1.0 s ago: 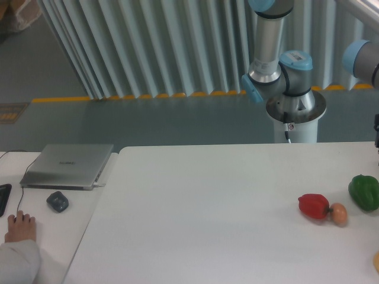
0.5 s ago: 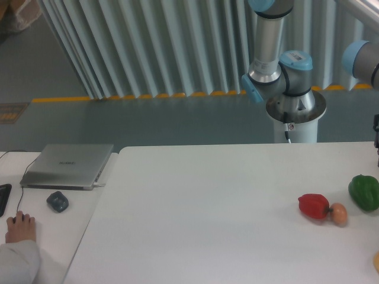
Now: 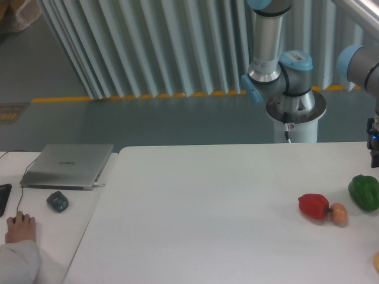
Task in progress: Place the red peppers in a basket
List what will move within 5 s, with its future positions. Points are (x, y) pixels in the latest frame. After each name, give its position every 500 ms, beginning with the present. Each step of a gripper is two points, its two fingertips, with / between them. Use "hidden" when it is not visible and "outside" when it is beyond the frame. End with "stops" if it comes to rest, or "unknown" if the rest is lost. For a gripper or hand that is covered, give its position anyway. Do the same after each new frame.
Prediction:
gripper: outside/(375, 167) (354, 203)/(351, 175) (321, 207)/(330, 180) (300, 204)/(312, 178) (307, 214)/(318, 187) (311, 221)/(321, 194) (319, 213)/(323, 202) (320, 202)/(322, 192) outside outside outside

